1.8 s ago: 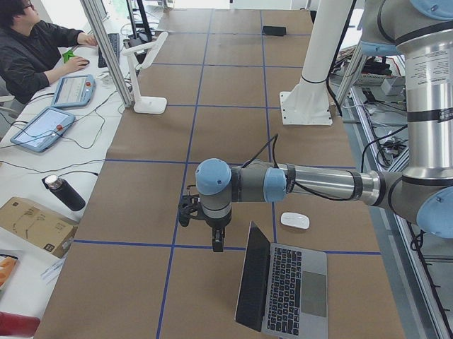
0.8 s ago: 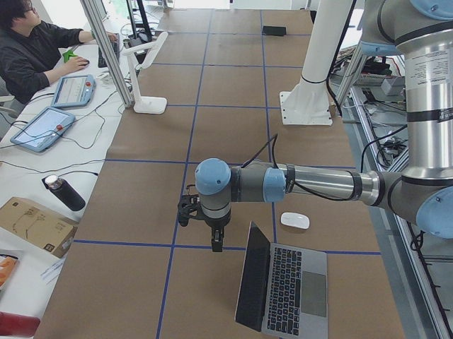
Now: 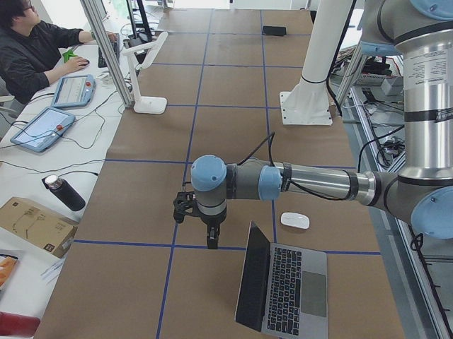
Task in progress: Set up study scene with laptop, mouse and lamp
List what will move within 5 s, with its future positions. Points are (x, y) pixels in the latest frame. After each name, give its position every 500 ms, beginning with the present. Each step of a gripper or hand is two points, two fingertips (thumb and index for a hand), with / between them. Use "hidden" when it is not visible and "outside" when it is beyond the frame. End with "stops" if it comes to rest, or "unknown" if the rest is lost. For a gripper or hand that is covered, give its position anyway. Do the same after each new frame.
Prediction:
robot's left gripper: (214, 244)/(216, 219) (209, 243)/(212, 217) (218, 248)/(212, 223) (228, 255)/(215, 231) (246, 258)/(224, 240) (253, 266)/(229, 251) (251, 274)/(226, 260) (251, 279)/(225, 265) (253, 280)/(228, 267) (257, 280)/(231, 269) (258, 281)/(233, 270)

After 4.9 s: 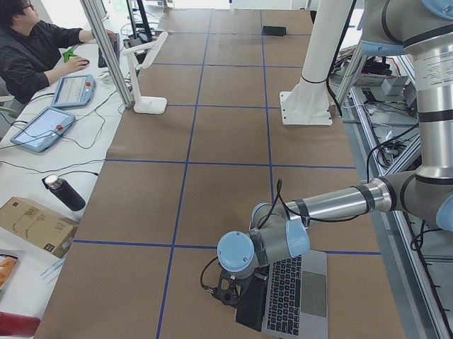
grey open laptop: (281, 286) (276, 284) (270, 283) (254, 266) (235, 246) (222, 222) (222, 191) (225, 166) (232, 151) (236, 138) (233, 131)
robot's left gripper: (257, 281)/(233, 270) (249, 276)/(241, 273) (241, 262)/(240, 261) (236, 245)/(235, 245) (216, 223)/(214, 222) (198, 200)/(197, 199) (200, 169)/(199, 168) (203, 137)/(202, 137) (214, 122)/(213, 122) (214, 114)/(213, 114) (213, 103)/(212, 103)

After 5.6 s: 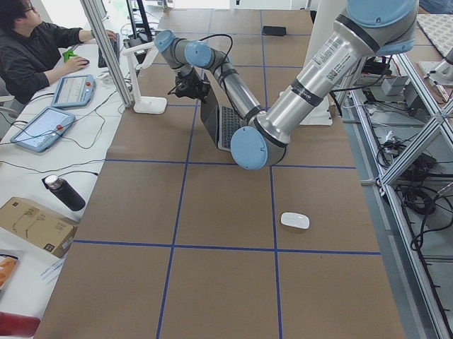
grey open laptop: (229, 123) (226, 123) (223, 123) (221, 126) stops
human hand on the left: (79, 58)/(88, 61) (65, 56)/(73, 60) (51, 55)/(57, 59) (33, 70)/(38, 76) (19, 90)/(24, 96) (16, 94)/(21, 100) (16, 94)/(21, 99) (16, 94)/(21, 99) (14, 93)/(19, 98) (13, 94)/(18, 100) (12, 96)/(16, 101)
human hand on the right: (110, 38)/(116, 38) (110, 38)/(116, 38) (110, 38)/(116, 38) (109, 37)/(116, 38) (107, 36)/(114, 37) (105, 35)/(111, 36) (106, 35)/(113, 37) (108, 35)/(114, 38) (88, 25)/(94, 23) outside outside
robot's left gripper: (206, 102)/(205, 103) (201, 102)/(200, 102) (199, 104)/(198, 104) (203, 103)/(197, 105) (207, 101)/(195, 104) (210, 97)/(192, 100) (208, 92)/(189, 93) (213, 86)/(194, 83) (220, 93)/(204, 86) (223, 103)/(213, 92) (222, 110)/(213, 98)
robot's right gripper: (238, 5)/(239, 1) (238, 5)/(239, 1) (238, 5)/(239, 1) (239, 5)/(239, 1) (239, 5)/(240, 1) (240, 4)/(240, 0) (241, 3)/outside (242, 2)/outside (245, 3)/outside (248, 4)/outside (258, 9)/(257, 6)

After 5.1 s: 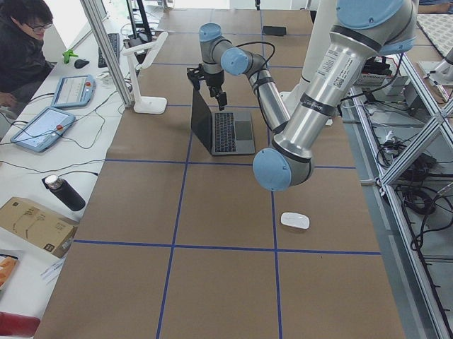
human hand on the left: (12, 96)/(16, 102) (24, 80)/(28, 84) (36, 65)/(41, 68) (58, 63)/(63, 66) (79, 60)/(86, 64) outside outside outside outside outside outside
human hand on the right: outside outside (40, 64)/(45, 69) outside outside outside outside (47, 72)/(50, 76) stops
robot's right gripper: (259, 10)/(257, 7) (260, 18)/(257, 16) (262, 24)/(257, 23) (264, 26)/(259, 27) (267, 27)/(261, 28) (269, 27)/(263, 28) (270, 27)/(264, 28) (271, 27)/(266, 29) (271, 29)/(269, 30) (269, 29)/(269, 29) (265, 27)/(265, 27)

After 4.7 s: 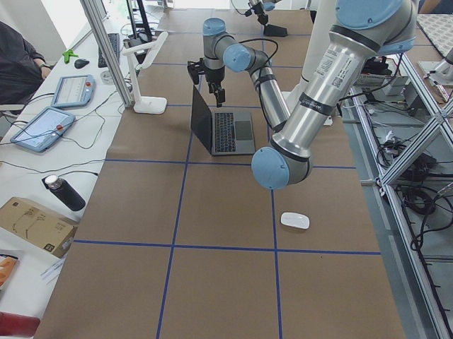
black mouse pad: (275, 31) (266, 27) (256, 21) (248, 20) (242, 23) (236, 27) (233, 41) (230, 55) (230, 66) (231, 74) (232, 80)
robot's left gripper: (219, 107)/(212, 94) (218, 108)/(212, 95) (218, 109)/(211, 96) (217, 111)/(210, 98) (214, 123)/(207, 110) (208, 139)/(204, 126) (199, 156)/(198, 142) (197, 168)/(197, 154) (195, 178)/(195, 163) (192, 187)/(192, 171) (190, 197)/(190, 181)
robot's right gripper: (268, 29)/(268, 29) (264, 24)/(264, 24) (257, 14)/(257, 14) (247, 9)/(247, 9) (239, 12)/(239, 12) (234, 20)/(234, 20) (232, 35)/(232, 35) (228, 52)/(228, 52) (227, 59)/(227, 59) (230, 68)/(230, 68) (230, 75)/(230, 75)

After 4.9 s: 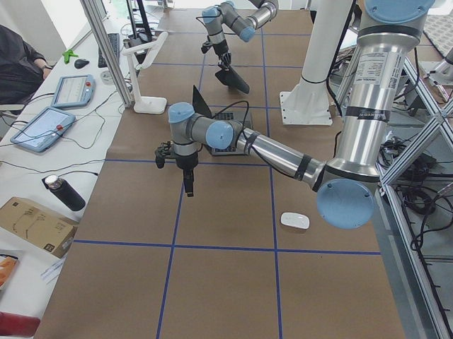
black mouse pad: (232, 80) (230, 84) (228, 89) (226, 94) stops
robot's left gripper: (190, 196)/(191, 180) (189, 201)/(189, 185) (189, 202)/(189, 185) (188, 202)/(189, 185) (188, 202)/(189, 185) (188, 202)/(188, 185) (188, 202)/(188, 185) (187, 201)/(188, 185) (187, 201)/(187, 184) (187, 201)/(187, 185) (187, 214)/(192, 196)
robot's right gripper: (230, 74)/(230, 74) (225, 81)/(225, 81) (220, 85)/(220, 85) (217, 90)/(217, 90) (215, 93)/(215, 93) (215, 94)/(215, 94) (214, 94)/(214, 93) (209, 93)/(213, 87) (204, 90)/(210, 83) (199, 84)/(206, 77) (199, 67)/(204, 62)

